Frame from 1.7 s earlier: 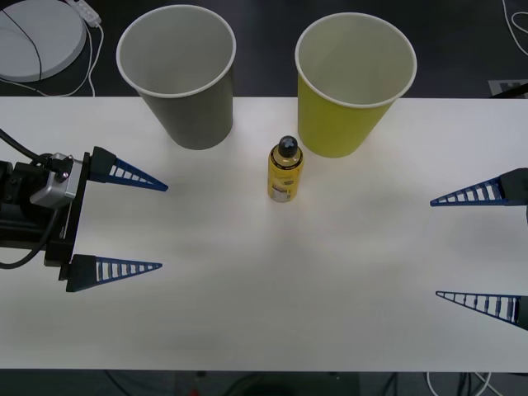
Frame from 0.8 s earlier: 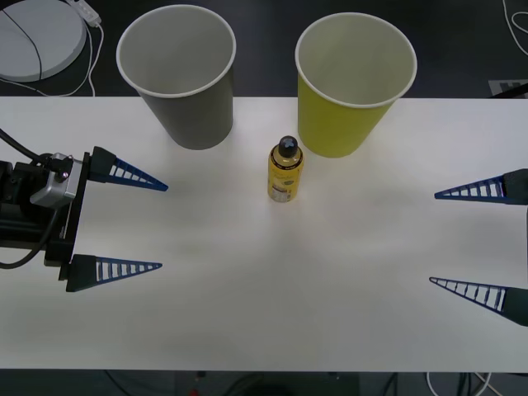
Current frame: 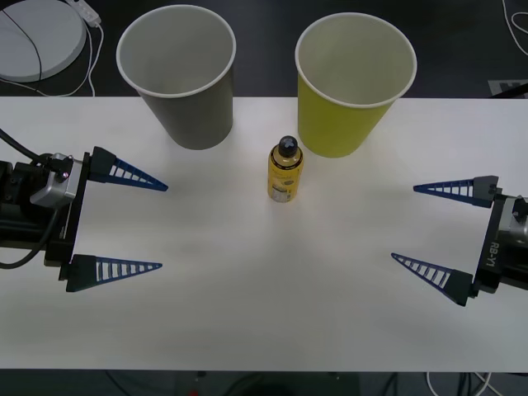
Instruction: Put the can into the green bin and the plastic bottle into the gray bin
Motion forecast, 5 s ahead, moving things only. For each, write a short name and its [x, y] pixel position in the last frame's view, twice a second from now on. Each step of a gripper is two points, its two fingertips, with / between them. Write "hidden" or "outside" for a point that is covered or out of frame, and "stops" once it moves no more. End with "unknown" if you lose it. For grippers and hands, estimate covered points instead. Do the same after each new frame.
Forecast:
robot's right gripper: [395, 255]/[415, 192] [366, 241]/[392, 185] [343, 230]/[374, 183] [325, 215]/[357, 173] [305, 207]/[339, 168] [290, 202]/[323, 164] [275, 196]/[308, 159] [270, 191]/[303, 153] [267, 185]/[300, 148] [261, 186]/[294, 149] [273, 172]/[282, 162]

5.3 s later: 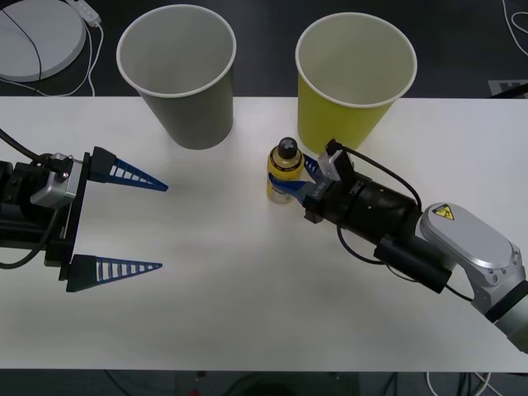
yellow plastic bottle with black cap: [285, 172] [288, 170] [293, 163] [300, 159] [307, 154] [315, 137] [323, 102] [315, 73] [300, 49] [265, 25] [220, 17]
robot's right gripper: [275, 170]/[280, 164] [278, 167]/[283, 161] [283, 161]/[289, 155] [291, 155]/[296, 148] [297, 150]/[303, 144] [304, 142]/[309, 136] [312, 99]/[318, 93] [303, 67]/[308, 60] [287, 41]/[292, 35] [252, 16]/[258, 11] [202, 7]/[208, 1]

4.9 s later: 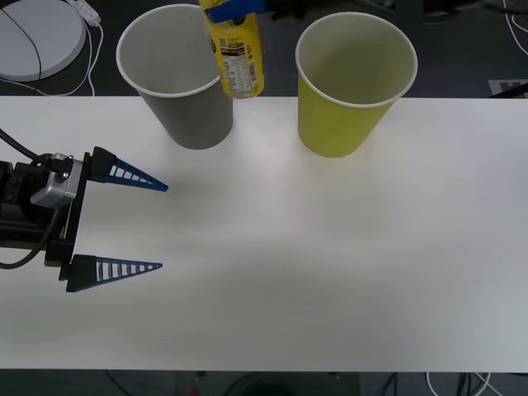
yellow plastic bottle with black cap: [229, 18] [193, 13] [184, 4] [172, 9] [162, 8] [161, 7] [169, 25] [185, 82] [192, 99] [193, 94] [192, 91]
robot's right gripper: [214, 8]/[221, 3] [176, 4]/outside outside outside outside outside outside [119, 6]/outside [122, 7]/outside [136, 13]/outside [155, 20]/outside

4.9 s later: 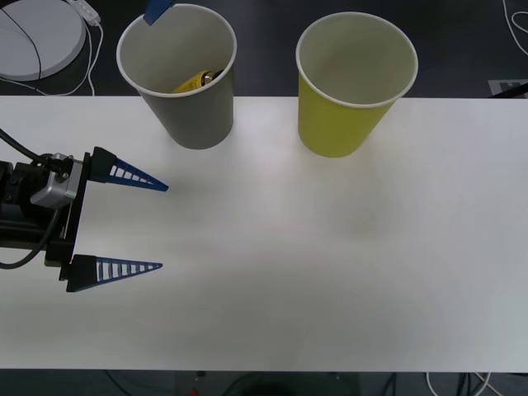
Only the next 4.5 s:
robot's right gripper: [149, 17]/outside [180, 31]/outside [229, 61]/[247, 10] [281, 111]/[286, 47] [323, 169]/[321, 98] [353, 209]/[345, 135] [372, 236]/[364, 160] [386, 252]/[378, 175] [396, 259]/[388, 181] [411, 267]/[403, 187]

